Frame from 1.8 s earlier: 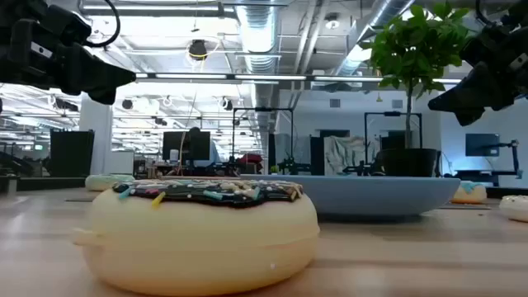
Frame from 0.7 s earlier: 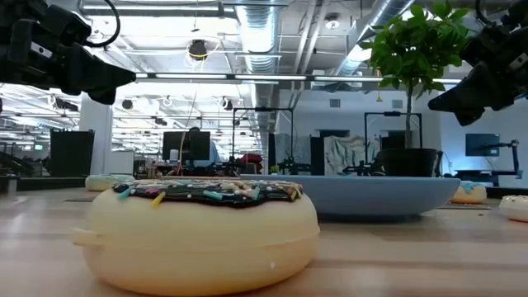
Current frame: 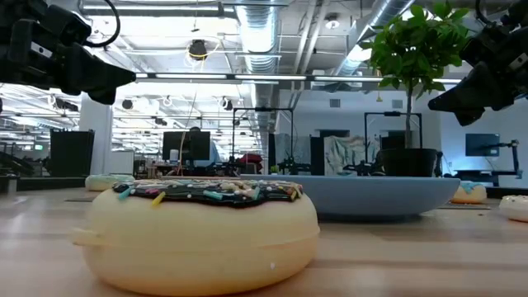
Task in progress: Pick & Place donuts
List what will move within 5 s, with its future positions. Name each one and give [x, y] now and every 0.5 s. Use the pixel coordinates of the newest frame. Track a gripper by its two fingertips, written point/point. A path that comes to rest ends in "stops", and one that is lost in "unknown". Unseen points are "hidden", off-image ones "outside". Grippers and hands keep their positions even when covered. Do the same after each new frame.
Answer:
robot's left gripper: [134, 78]/[134, 78] [134, 78]/[134, 78] [135, 78]/[135, 78] [139, 79]/[139, 79] [142, 82]/[145, 79] [141, 106]/[150, 104] [112, 143]/[121, 147] [108, 158]/[115, 163] [112, 168]/[117, 172] [109, 169]/[113, 174] [107, 178]/[112, 182]

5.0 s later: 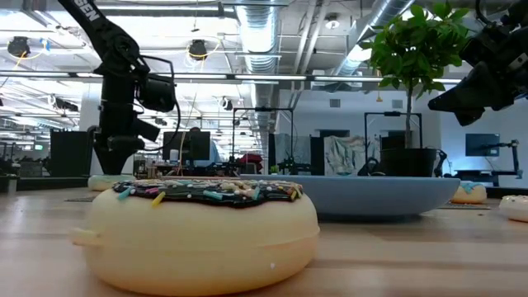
mint green frosted donut: [112, 183] [113, 183] [117, 182] [121, 179] [125, 177] [170, 149] [197, 159] [207, 177] [212, 180] stops
robot's left gripper: [107, 178]/[112, 182] [109, 180]/[114, 183] [109, 180]/[114, 183] [110, 180]/[114, 183] [120, 174]/[125, 175] [165, 146]/[170, 146] [196, 163]/[201, 163] [201, 174]/[205, 174] [200, 170]/[206, 170] [202, 116]/[204, 111] [169, 84]/[169, 84]

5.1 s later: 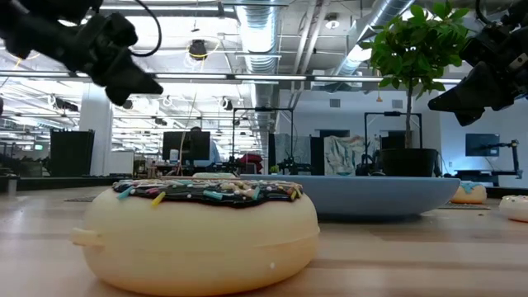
robot's left gripper: [163, 90]/[163, 90] [154, 112]/[154, 112] [147, 115]/[147, 115] [145, 99]/[145, 99] [137, 93]/[137, 93] [132, 99]/[132, 99] [122, 117]/[122, 117] stops
robot's right gripper: [430, 109]/[430, 109] [430, 109]/[430, 109] [427, 104]/[427, 104] [415, 91]/[415, 91] [411, 114]/[411, 114] outside outside outside outside outside outside

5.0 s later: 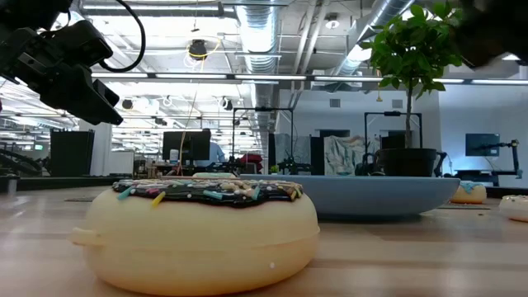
pale lilac frosted donut: hidden [315, 98] [311, 166] [314, 173] hidden hidden hidden hidden hidden hidden hidden
robot's left gripper: [121, 119]/[121, 119] [120, 120]/[120, 120] [118, 123]/[118, 123] [118, 123]/[118, 123] [118, 124]/[118, 123] [119, 123]/[119, 123] [128, 107]/[128, 107] [132, 106]/[130, 104] [130, 123]/[121, 114] [108, 126]/[102, 125] [15, 131]/[15, 133]
robot's right gripper: outside [295, 92]/[311, 113] [296, 165]/[313, 169] [296, 170]/[314, 173] [294, 169]/[315, 173] [318, 100]/[328, 109] [422, 105]/[422, 106] [419, 137]/[419, 138] [410, 147]/[410, 147] [412, 167]/[412, 167] [413, 168]/[413, 168]

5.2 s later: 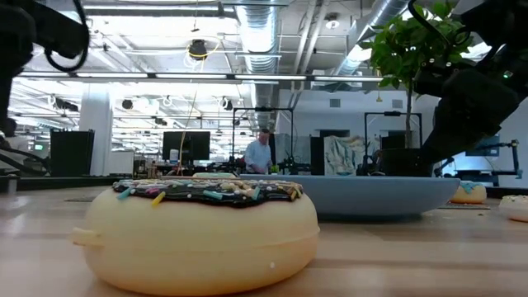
pale pink frosted donut: hidden hidden hidden hidden hidden hidden hidden hidden [167, 105] [281, 123] [281, 171]
robot's left gripper: outside outside outside outside outside outside outside outside [197, 83]/[200, 67] [288, 132]/[292, 124] [282, 178]/[288, 177]

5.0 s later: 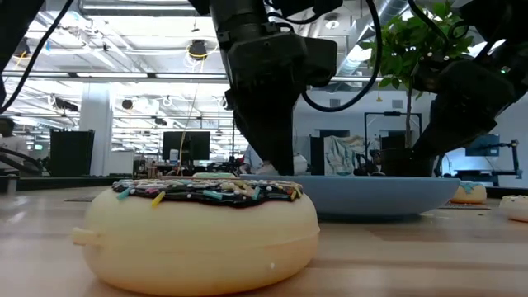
blue frosted donut: [459, 192] [459, 192] [459, 192] [459, 192] [459, 192] [459, 192] [459, 192] [459, 192] [459, 192] [457, 192] [444, 185]
robot's left gripper: [282, 178]/[288, 177] [283, 194]/[291, 192] [283, 185]/[293, 182] [256, 104]/[256, 103] [176, 102]/[176, 101] [150, 115]/[150, 115] [146, 106]/[146, 106] stops
robot's right gripper: [407, 162]/[407, 162] [408, 162]/[408, 162] [407, 162]/[407, 162] [407, 162]/[407, 162] [407, 162]/[407, 162] [374, 131]/[374, 131] [444, 132]/[446, 132] [454, 167]/[471, 163] [452, 192]/[473, 190] [452, 197]/[468, 199] [447, 192]/[455, 193]

